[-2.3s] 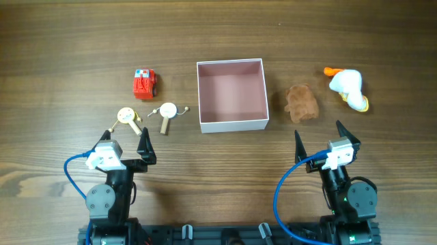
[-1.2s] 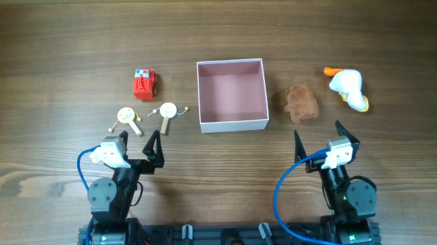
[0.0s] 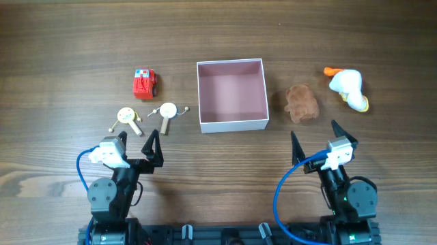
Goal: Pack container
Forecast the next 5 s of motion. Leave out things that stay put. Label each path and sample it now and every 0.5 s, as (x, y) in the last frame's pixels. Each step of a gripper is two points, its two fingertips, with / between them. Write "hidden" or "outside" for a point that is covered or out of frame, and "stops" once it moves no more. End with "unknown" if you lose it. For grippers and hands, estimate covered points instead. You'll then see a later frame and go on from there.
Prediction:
brown plush animal: (302, 103) (302, 103) (302, 103) (302, 103) (301, 105) (294, 87) (273, 76) (247, 80) (220, 84) (214, 83) (214, 83)
robot's left gripper: (126, 132)/(155, 131) (120, 128)/(149, 121) (116, 101)/(148, 90) stops
robot's right gripper: (294, 132)/(331, 121) (294, 121)/(330, 110) (287, 79)/(322, 72) (294, 81)/(326, 82) (294, 102)/(309, 105) (301, 97)/(303, 98) (242, 61)/(246, 61) (214, 77)/(220, 76) (205, 78)/(222, 76) (233, 57)/(262, 55) (340, 52)/(374, 64)

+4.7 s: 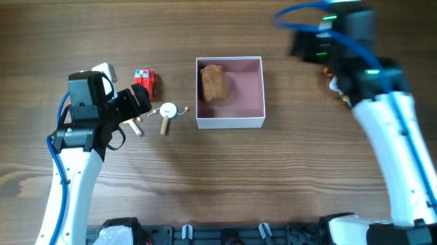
white plush duck: (349, 88) (349, 88) (345, 92) (283, 73) (249, 76) (242, 85) stops
robot's left gripper: (115, 103)/(146, 92) (115, 103)/(146, 92) (115, 103)/(146, 92) (115, 103)/(146, 92) (115, 103)/(146, 92) (115, 103)/(146, 92) (115, 103)/(146, 92) (115, 89)/(145, 75) (117, 80)/(146, 67) (119, 74)/(149, 71) (131, 83)/(157, 83)
robot's right gripper: (301, 34)/(340, 41) (336, 71)/(367, 83) (340, 91)/(344, 93) (281, 55)/(286, 55) (241, 85)/(246, 85) (229, 64)/(252, 63) (257, 61)/(288, 61) (342, 59)/(372, 78) (332, 68)/(360, 87) (332, 70)/(359, 89) (332, 69)/(358, 89)

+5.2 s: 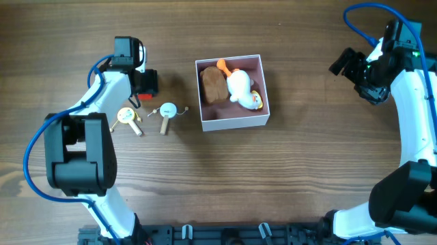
red toy truck: (145, 84) (153, 75) (209, 81) hidden hidden (240, 108) stops
pale blue rattle drum: (167, 116) (167, 116) hidden (167, 116) (167, 116) hidden (167, 116) (166, 116) (165, 116) (191, 99) (215, 83)
robot's left gripper: (135, 84)/(153, 83) (143, 74)/(159, 74) (202, 79)/(217, 86) (235, 99)/(245, 111) (243, 93)/(250, 107) (233, 76)/(256, 103) (141, 100)/(174, 101) (154, 122)/(173, 119) (164, 124)/(165, 124) (169, 102)/(170, 102) (220, 100)/(221, 100)

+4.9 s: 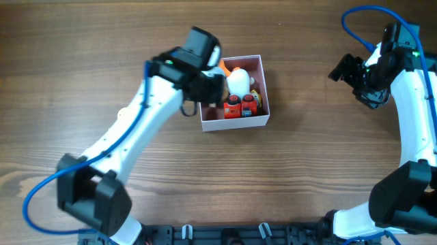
pale blue rattle drum: (215, 83) hidden hidden hidden (223, 106) stops
yellow rattle drum: (128, 120) (128, 120) hidden hidden hidden hidden (133, 112) (174, 63) (228, 86) (228, 90) (228, 95)
robot's left gripper: (215, 93)/(216, 93) (204, 102)/(228, 107) (157, 98)/(189, 97) (131, 138)/(145, 129) (134, 137)/(145, 128) (134, 137)/(144, 129) (139, 132)/(140, 131) (185, 84)/(187, 84) (215, 99)/(218, 101) (179, 73)/(212, 90) (59, 98)/(101, 76)
robot's right gripper: (331, 76)/(356, 95) (331, 77)/(356, 95) (331, 77)/(356, 95) (331, 77)/(356, 95) (331, 77)/(356, 95) (331, 77)/(356, 95) (331, 78)/(356, 96) (331, 78)/(356, 96) (331, 79)/(356, 97) (331, 73)/(354, 89) (340, 52)/(380, 45)

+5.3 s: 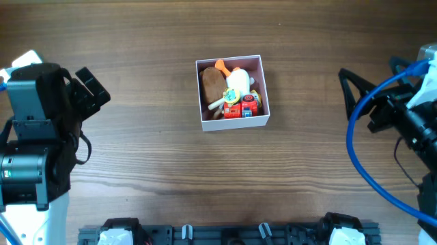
robot's left gripper: (47, 102)/(89, 77) (47, 103)/(89, 77) (48, 103)/(89, 77) (48, 103)/(89, 77) (48, 103)/(89, 77) (48, 103)/(89, 77) (45, 107)/(86, 80) (84, 137)/(116, 120) (105, 150)/(133, 137) (113, 157)/(141, 144) (117, 168)/(144, 153)
robot's right gripper: (342, 71)/(389, 60) (334, 84)/(376, 76) (331, 104)/(381, 83) (298, 143)/(333, 128) stops

